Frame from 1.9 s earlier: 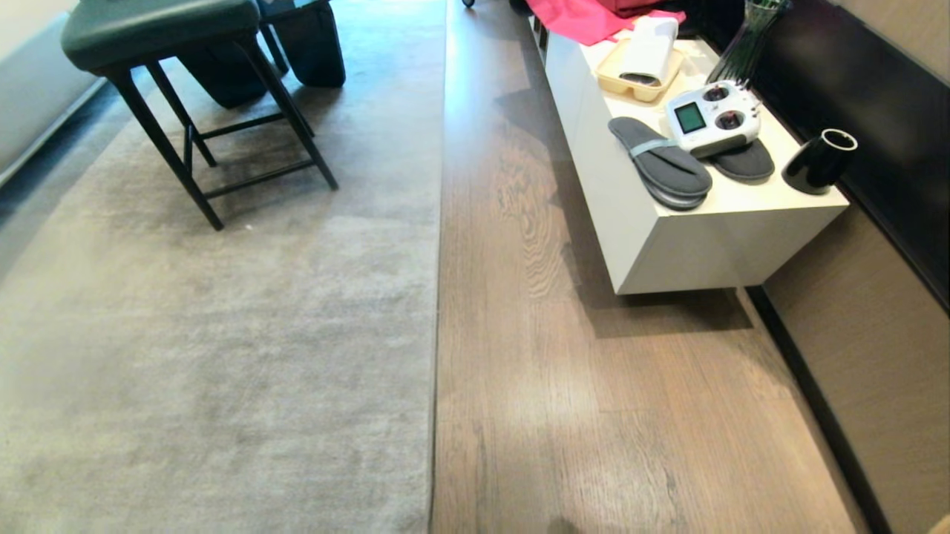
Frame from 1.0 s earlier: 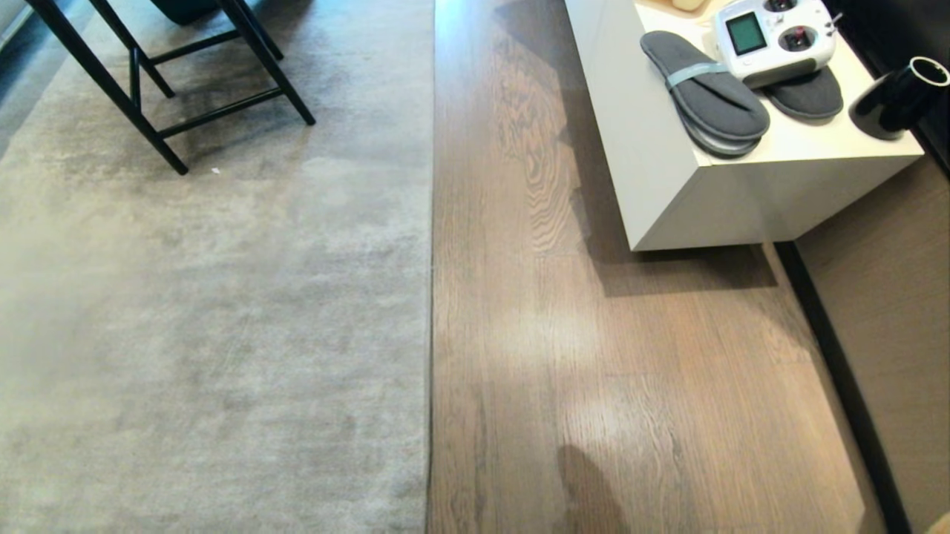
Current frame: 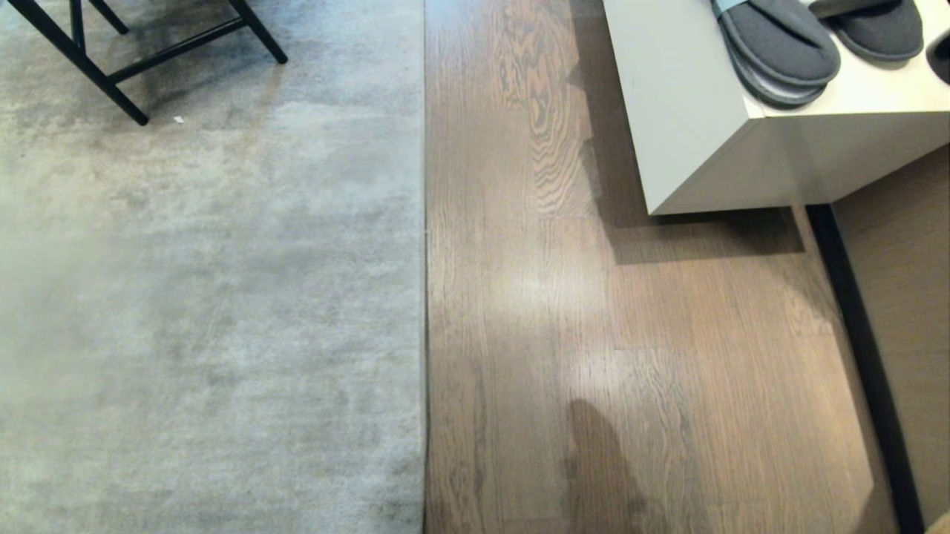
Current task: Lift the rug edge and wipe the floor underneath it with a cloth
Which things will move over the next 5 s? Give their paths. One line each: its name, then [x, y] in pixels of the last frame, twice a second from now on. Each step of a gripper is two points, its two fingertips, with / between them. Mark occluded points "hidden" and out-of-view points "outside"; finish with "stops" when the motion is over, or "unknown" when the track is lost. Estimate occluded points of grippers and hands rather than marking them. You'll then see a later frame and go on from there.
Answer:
orange and grey cloth: [943, 527] [941, 527] [941, 526] [940, 526] [938, 525] [939, 492] [910, 416] [832, 347] [814, 329] [814, 323] [813, 317]
robot's right gripper: outside outside outside outside outside outside [909, 428]/[925, 426] [820, 352]/[833, 352] [812, 313]/[824, 314] [821, 324]/[833, 325] [810, 327]/[828, 329]

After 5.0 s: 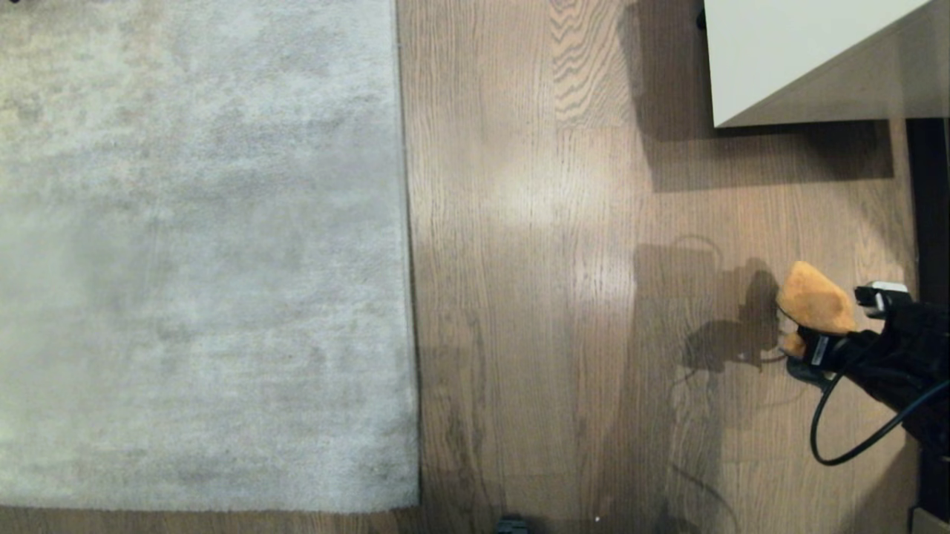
orange and grey cloth: [813, 317] [789, 314] [778, 313] stops
robot's right gripper: [810, 327]/[828, 329] [797, 320]/[847, 326] [797, 322]/[862, 328] [811, 342]/[886, 342] [832, 350]/[891, 350] [867, 360]/[869, 360] [900, 356]/[903, 356] [914, 377]/[916, 376] outside outside outside

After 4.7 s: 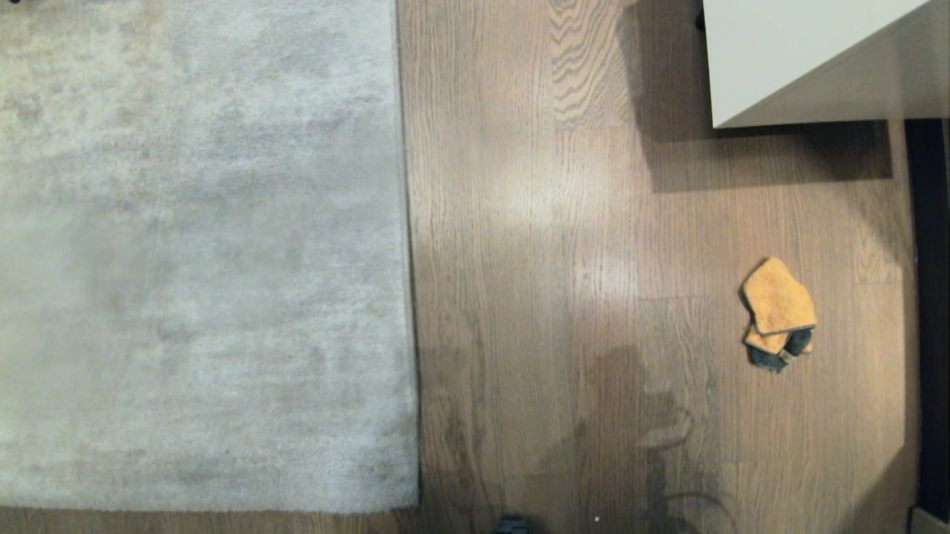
orange and grey cloth: [778, 313] [778, 313] [778, 313] [778, 313] [778, 313] [778, 313] [778, 313] [760, 328] [744, 345] [730, 362] [718, 380]

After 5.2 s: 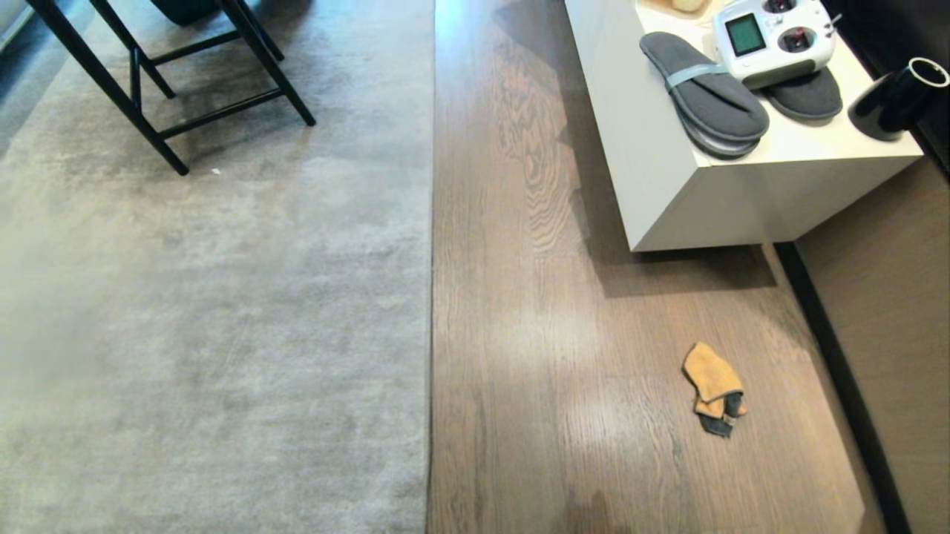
orange and grey cloth: [715, 387] [708, 407] [701, 427] [697, 447] [695, 462] [695, 468] [695, 470] [695, 470] [695, 470] [695, 470] [686, 481]

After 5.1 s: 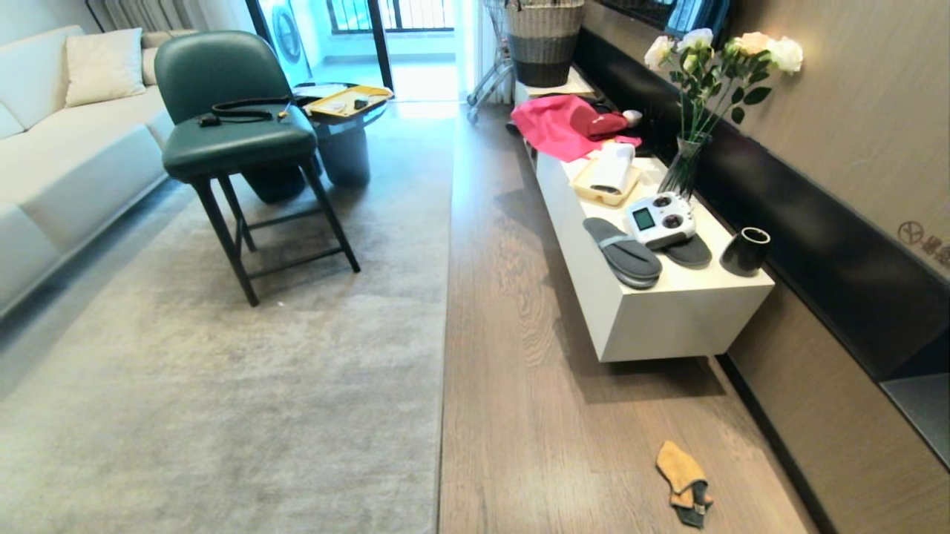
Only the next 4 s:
orange and grey cloth: [684, 482] [674, 492] [664, 500] [656, 506] [650, 508] stops

